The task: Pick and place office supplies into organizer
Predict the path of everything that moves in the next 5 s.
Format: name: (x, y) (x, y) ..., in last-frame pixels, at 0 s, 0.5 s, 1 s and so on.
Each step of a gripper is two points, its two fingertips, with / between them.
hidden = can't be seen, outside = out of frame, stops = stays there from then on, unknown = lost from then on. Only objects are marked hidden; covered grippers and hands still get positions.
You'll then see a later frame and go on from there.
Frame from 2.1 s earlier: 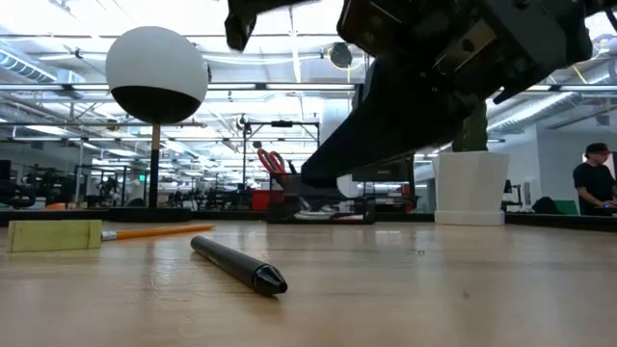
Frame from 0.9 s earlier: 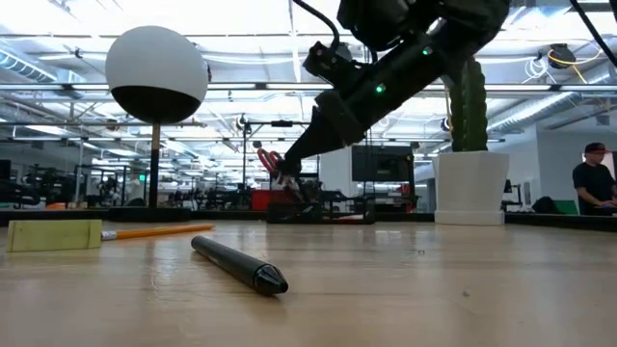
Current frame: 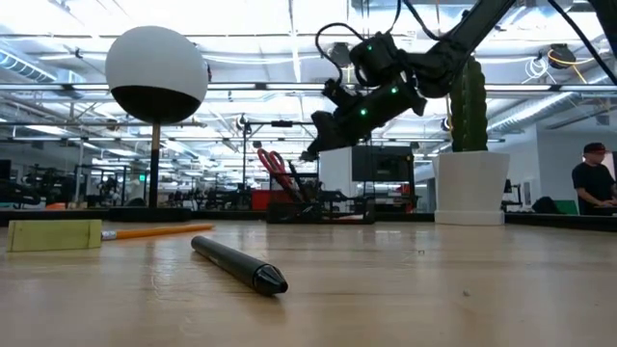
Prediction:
black binder clip: (308, 156) (304, 179) (305, 209) (305, 212) (305, 212) (305, 212) (305, 212) (305, 212) hidden hidden hidden
black pen: (239, 265) (239, 265) (239, 265) (239, 265) (239, 265) (239, 265) (239, 265) (239, 265) (235, 266) (225, 269) (254, 262)
robot's right gripper: (313, 150)/(313, 150) (310, 171)/(310, 171) (305, 176)/(308, 176) (275, 156)/(278, 158) (266, 106)/(265, 124) (264, 69)/(274, 103) (167, 8)/(194, 97) (214, 181)/(252, 198) (221, 261)/(260, 258) outside/(302, 315) (339, 345)/(328, 292)

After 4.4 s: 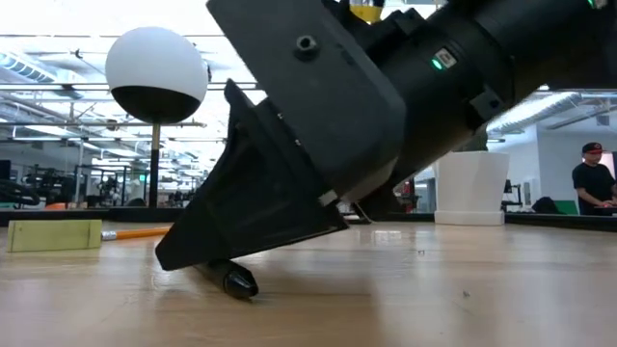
black pen: (220, 270) (248, 263) (276, 256) (282, 252) (286, 250) (288, 250) (288, 250) (287, 248) (293, 201) (300, 125) (316, 45)
robot's right gripper: (251, 331)/(280, 302) outside/(333, 309) (350, 327)/(344, 297) (378, 340)/(371, 320) (416, 321)/(405, 308) (373, 301)/(367, 290) (329, 293)/(330, 281) (339, 304)/(340, 296) (334, 280)/(334, 278) (316, 116)/(317, 117) (340, 62)/(341, 64)

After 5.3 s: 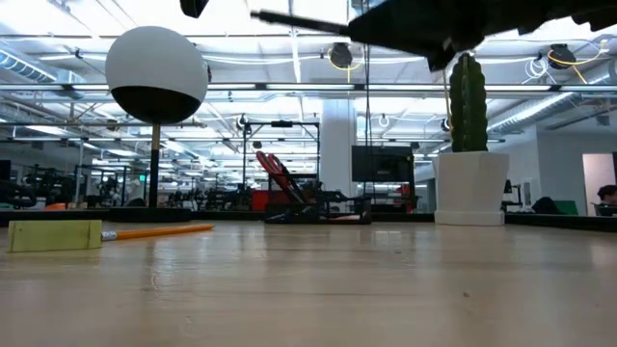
black pen: (333, 28) hidden hidden hidden hidden hidden hidden (311, 18) (303, 55) (295, 108) (297, 143)
robot's left gripper: outside outside outside outside outside outside outside outside (296, 47)/(298, 45) (288, 97)/(290, 96) (293, 128)/(295, 127)
robot's right gripper: (351, 35)/(351, 37) outside outside outside outside outside outside/(347, 7) outside/(406, 19) (442, 23)/(422, 42) (440, 31)/(421, 45) (433, 52)/(416, 62)

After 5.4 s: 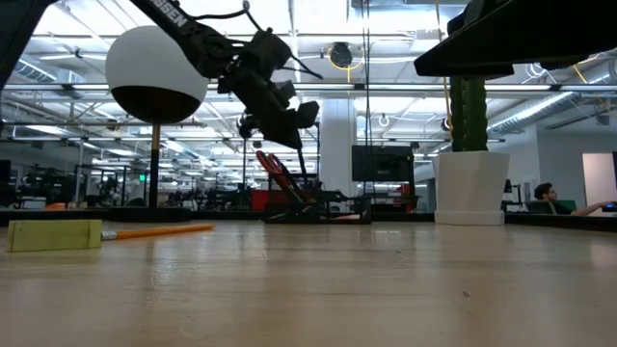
black pen: (302, 164) (297, 187) stops
yellow eraser: (54, 235) (54, 235) (54, 235) (54, 235) (54, 235) (54, 235) (54, 235) (54, 235) (54, 235) (64, 228) (133, 194)
robot's left gripper: (298, 145)/(300, 145) (300, 145)/(307, 144) (304, 150)/(315, 145) (274, 93)/(281, 88) (233, 64)/(237, 52) outside outside outside stops
robot's right gripper: (436, 58)/(418, 68) (436, 57)/(418, 67) (437, 55)/(420, 68) (465, 83)/(441, 100) (370, 102)/(354, 121) (181, 155)/(183, 162) (129, 129)/(137, 135) (89, 182)/(101, 182) (66, 243)/(80, 238) (79, 241)/(81, 240) (125, 166)/(127, 166)

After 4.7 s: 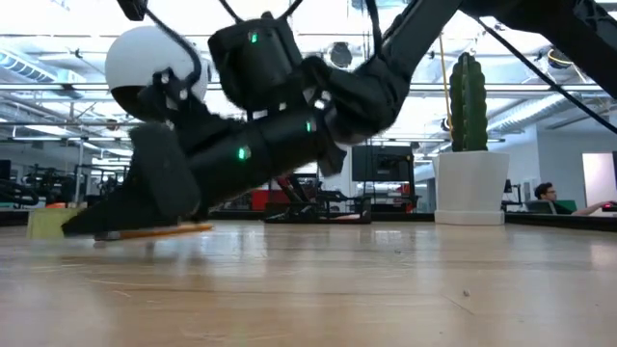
yellow eraser: (70, 223) (175, 175) (262, 169) (293, 174) (297, 196) (298, 216) stops
robot's left gripper: outside outside outside outside outside outside (189, 82)/(192, 66) (167, 119)/(173, 105) (152, 202)/(160, 195) (152, 224)/(161, 220) (160, 240)/(171, 239)
robot's right gripper: (81, 222)/(84, 222) (176, 160)/(177, 160) (278, 167)/(278, 167) (302, 175)/(303, 175) (301, 183)/(303, 184) (294, 188)/(302, 188) (289, 164)/(292, 169) (338, 124)/(335, 135) (365, 124)/(362, 133) stops

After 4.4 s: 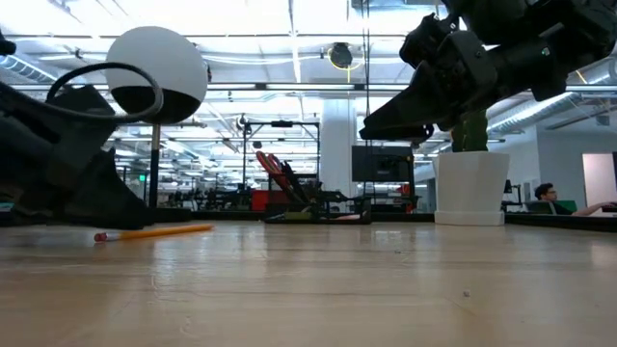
orange pencil: (154, 232) (164, 232) (174, 232) (183, 232) (225, 235) (266, 238) (273, 240) (270, 243) (274, 238) (285, 225) (296, 211)
robot's left gripper: (147, 225)/(156, 220) (160, 239)/(171, 238) (154, 248)/(164, 247) (165, 247)/(168, 247) (193, 251)/(195, 252) (229, 253)/(230, 253) (241, 249)/(241, 249) (264, 166)/(264, 157) (262, 44)/(260, 18) (270, 52)/(271, 23) (275, 59)/(279, 8)
robot's right gripper: (365, 124)/(362, 133) (367, 124)/(364, 133) (368, 124)/(364, 133) (371, 129)/(367, 137) (405, 148)/(392, 156) (392, 178)/(379, 181) (369, 240)/(360, 234) (346, 282)/(337, 275) (351, 294)/(350, 293) (333, 248)/(333, 248) (330, 235)/(330, 235)

